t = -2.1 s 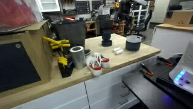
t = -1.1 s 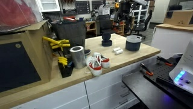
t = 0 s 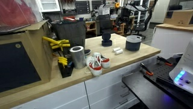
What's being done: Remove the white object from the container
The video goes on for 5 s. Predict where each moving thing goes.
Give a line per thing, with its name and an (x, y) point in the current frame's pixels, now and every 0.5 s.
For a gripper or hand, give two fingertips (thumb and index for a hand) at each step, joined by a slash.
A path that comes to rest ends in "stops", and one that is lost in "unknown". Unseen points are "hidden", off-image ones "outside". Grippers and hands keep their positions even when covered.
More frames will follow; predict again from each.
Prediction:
gripper: (126, 31)/(118, 31) (129, 31)/(121, 32) (133, 31)/(125, 32) (136, 32)/(128, 34) (136, 33)/(128, 34) (138, 33)/(130, 35) (145, 33)/(136, 35) (142, 34)/(134, 37) (140, 37)/(132, 39) (138, 39)/(130, 41) (136, 39)/(129, 41)

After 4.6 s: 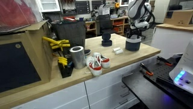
gripper: (137, 40)/(130, 41) (136, 39)/(129, 41) (134, 39)/(129, 40) (135, 35)/(131, 36) (138, 38)/(135, 38) (136, 41)/(133, 41) (137, 44)/(132, 45) (137, 44)/(131, 45) (135, 46)/(133, 47) (133, 46)/(132, 46) (131, 36)/(131, 37)

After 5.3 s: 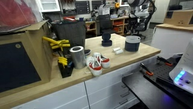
gripper: (132, 33)/(131, 33) (138, 38)/(134, 39) (138, 41)/(130, 43) (136, 41)/(128, 42) (133, 38)/(128, 39) (132, 40)/(128, 41) (131, 41)/(127, 42) (132, 41)/(129, 41) (132, 41)/(130, 41) (133, 41)/(131, 42) (136, 42)/(132, 42)

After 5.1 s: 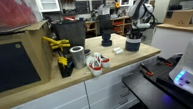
dark blue container with grey rim: (133, 43) (133, 43) (132, 43) (131, 43) (131, 43) (130, 43) (130, 43) (129, 43) stops
small white roll: hidden hidden hidden hidden hidden hidden hidden hidden hidden (127, 31) (121, 24)
gripper: (136, 43)/(133, 43) (135, 44)/(132, 45) (134, 43)/(128, 44) (133, 44)/(129, 45) (133, 44)/(128, 45) (133, 44)/(126, 45) (131, 45)/(126, 45) (128, 45)/(127, 45) (128, 40)/(127, 40) (128, 28)/(127, 28) (123, 21)/(122, 21)

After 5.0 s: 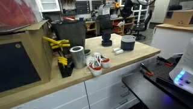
dark blue container with grey rim: (128, 43) (128, 43) (128, 43) (128, 43) (128, 43) (128, 43) (130, 42) (133, 41) (135, 41) stops
small white roll: (121, 24) (119, 28) (121, 35) (123, 41) (122, 48) (122, 49) (122, 49) stops
gripper: (123, 21)/(122, 21) (120, 25)/(118, 25) (122, 32)/(121, 33) (123, 38)/(121, 38) (116, 41)/(114, 42) (120, 41)/(116, 42) (128, 40)/(122, 41) (133, 39)/(126, 42) (134, 37)/(127, 40) (134, 41)/(127, 44) (129, 45)/(122, 48)

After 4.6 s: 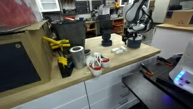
small white roll: (124, 49) (124, 49) (122, 47) (121, 45) (119, 44) (117, 44) (114, 46) (113, 47) (113, 47) (114, 48) (116, 50)
human hand: outside outside outside outside outside (190, 35)/(188, 39) (186, 36)/(184, 40) outside outside outside outside
gripper: (133, 42)/(126, 45) (128, 46)/(121, 48) (124, 48)/(120, 49) (121, 43)/(118, 44) (121, 41)/(118, 41) (119, 43)/(117, 43) (116, 45)/(114, 45) (114, 47)/(113, 47) (115, 45)/(113, 45) (116, 47)/(115, 46) (118, 49)/(116, 49)

